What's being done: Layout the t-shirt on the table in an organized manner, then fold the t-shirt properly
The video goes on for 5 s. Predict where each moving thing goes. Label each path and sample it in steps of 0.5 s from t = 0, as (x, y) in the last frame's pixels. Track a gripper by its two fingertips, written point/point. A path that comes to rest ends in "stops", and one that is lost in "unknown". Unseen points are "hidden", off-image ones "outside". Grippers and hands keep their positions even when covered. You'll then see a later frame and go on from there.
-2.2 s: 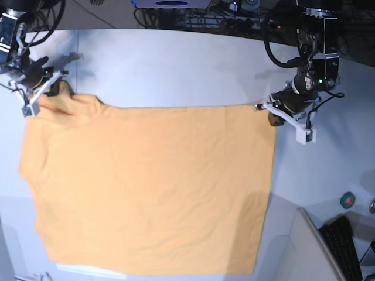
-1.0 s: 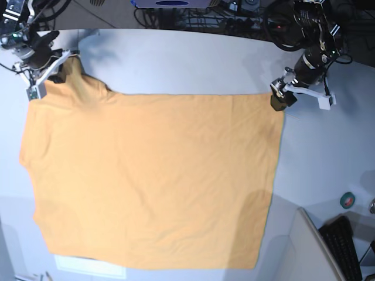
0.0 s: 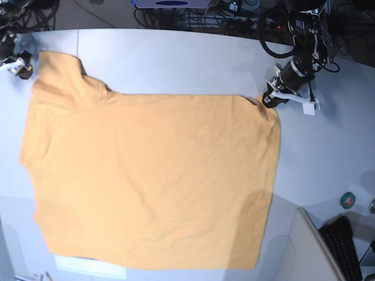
orange t-shirt: (146, 173) (146, 173) (146, 170) (146, 171) (146, 171) (146, 171) (146, 171) (146, 171) (146, 166) (147, 158) (150, 150)
robot's left gripper: (268, 100)/(268, 100) (271, 99)/(270, 99) (271, 99)/(271, 99) (275, 98)/(274, 99) (277, 98)/(277, 98) (278, 98)/(277, 98) (278, 98)/(277, 98) (278, 98)/(277, 98) (278, 97)/(278, 98) (286, 80)/(285, 80) (301, 103)/(300, 104)
robot's right gripper: (25, 80)/(16, 73) (43, 69)/(43, 69) (42, 61)/(41, 61) (30, 75)/(21, 70) (33, 83)/(25, 77) (39, 79)/(28, 72) (41, 81)/(31, 74) (47, 81)/(38, 73) (46, 71)/(46, 71) (33, 56)/(32, 56) (32, 90)/(32, 90)

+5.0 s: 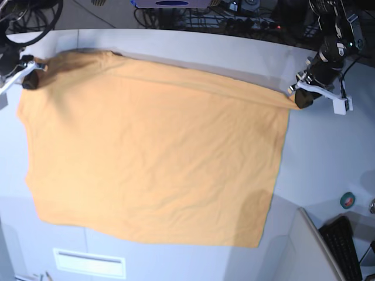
orange t-shirt: (150, 150) (152, 165) (152, 171) (152, 174) stops
robot's left gripper: (301, 103)/(300, 104) (290, 141)/(290, 142) (287, 165)/(286, 165) (282, 181)/(281, 181) (281, 177)/(280, 178) (271, 184)/(271, 185) (277, 184)/(271, 187) (294, 174)/(280, 182) (268, 155)/(268, 155) (278, 141)/(278, 141) (283, 158)/(283, 158)
robot's right gripper: (32, 90)/(32, 90) (34, 141)/(34, 141) (33, 156)/(33, 156) (36, 175)/(35, 174) (36, 183)/(36, 183) (40, 184)/(40, 184) (44, 185)/(36, 181) (32, 166)/(27, 163) (36, 143)/(35, 142) (38, 123)/(38, 123) (42, 132)/(41, 131)

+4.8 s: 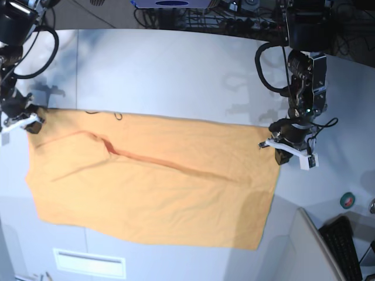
orange t-shirt: (152, 177) (152, 177) (157, 160) (160, 145) (164, 130) (168, 115) (168, 113) (169, 112) stops
robot's left gripper: (280, 160)/(280, 160) (273, 152)/(272, 152) (281, 132)/(281, 132) (292, 97)/(292, 97) (294, 90)/(294, 90) (294, 81)/(294, 81) (311, 100)/(311, 100) (338, 98)/(338, 98) (338, 96)/(338, 96) stops
robot's right gripper: (34, 135)/(34, 134) (39, 129)/(38, 129) (39, 116)/(39, 116) (43, 83)/(43, 83) (47, 63)/(46, 63) (42, 58)/(41, 58) (28, 92)/(28, 92) (42, 166)/(26, 160) (34, 160)/(22, 151) (42, 153)/(36, 149) (47, 151)/(46, 151)

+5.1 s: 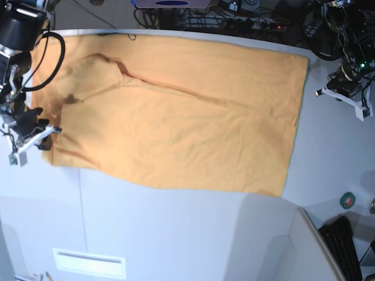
orange t-shirt: (171, 111) (178, 109) (180, 108) (180, 107) (180, 107) (178, 108) (174, 109) (170, 110) (167, 111) stops
robot's left gripper: (338, 95)/(338, 95) (338, 95)/(338, 95) (328, 97)/(328, 97) (329, 98)/(329, 98) (327, 92)/(327, 93) (327, 95)/(327, 95) (321, 123)/(321, 124) (308, 155)/(308, 155) (308, 169)/(280, 176) (298, 166)/(272, 173) (287, 164)/(287, 164)
robot's right gripper: (47, 152)/(46, 152) (70, 100)/(70, 100) (83, 92)/(70, 94) (60, 129)/(50, 124) (67, 136)/(59, 132) (53, 149)/(53, 148) (54, 166)/(54, 166) (49, 179)/(48, 179) (43, 184)/(43, 184) stops

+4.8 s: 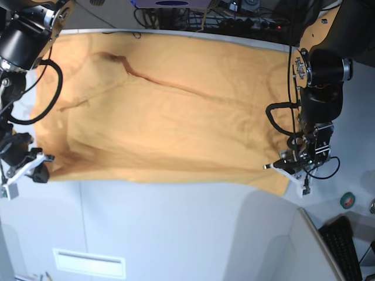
orange t-shirt: (166, 110) (166, 107) (163, 102) (163, 102) (163, 102) (163, 102) (163, 102) (166, 108) (164, 110) (163, 112) (161, 110)
robot's left gripper: (287, 165)/(286, 165) (291, 160)/(290, 160) (285, 128)/(284, 128) (318, 144)/(293, 147) (307, 151)/(285, 156) (298, 147)/(277, 153) (283, 153)/(278, 154) (272, 182)/(272, 182) (272, 194)/(272, 194) (274, 188)/(274, 188) (273, 171)/(273, 171)
robot's right gripper: (43, 185)/(42, 185) (43, 184)/(42, 184) (43, 184)/(43, 183) (43, 183)/(43, 183) (44, 182)/(43, 182) (44, 180)/(43, 180) (44, 180)/(43, 180) (45, 187)/(44, 187) (33, 201)/(32, 201) (37, 187)/(36, 187) (33, 186)/(33, 186)

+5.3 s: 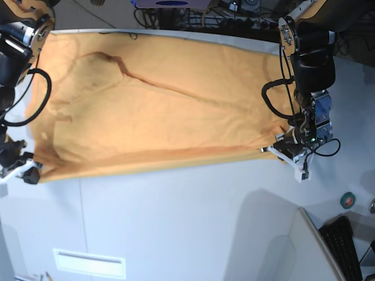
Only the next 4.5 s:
orange t-shirt: (160, 104) (160, 103) (160, 102) (160, 102) (160, 102) (160, 102) (162, 106) (163, 113) (164, 119) (163, 118)
robot's left gripper: (280, 153)/(280, 153) (299, 142)/(286, 145) (308, 161)/(287, 168) (297, 158)/(278, 166) (293, 156)/(274, 163) (286, 156)/(277, 160) (282, 158)/(282, 158) (287, 192)/(286, 192) (281, 214)/(281, 214) (278, 173)/(277, 173)
robot's right gripper: (33, 186)/(33, 186) (33, 186)/(33, 186) (33, 186)/(33, 186) (33, 186)/(33, 186) (34, 186)/(33, 186) (33, 186)/(33, 186) (34, 186)/(33, 186) (32, 195)/(32, 194) (40, 205)/(39, 205) (43, 181)/(42, 181)

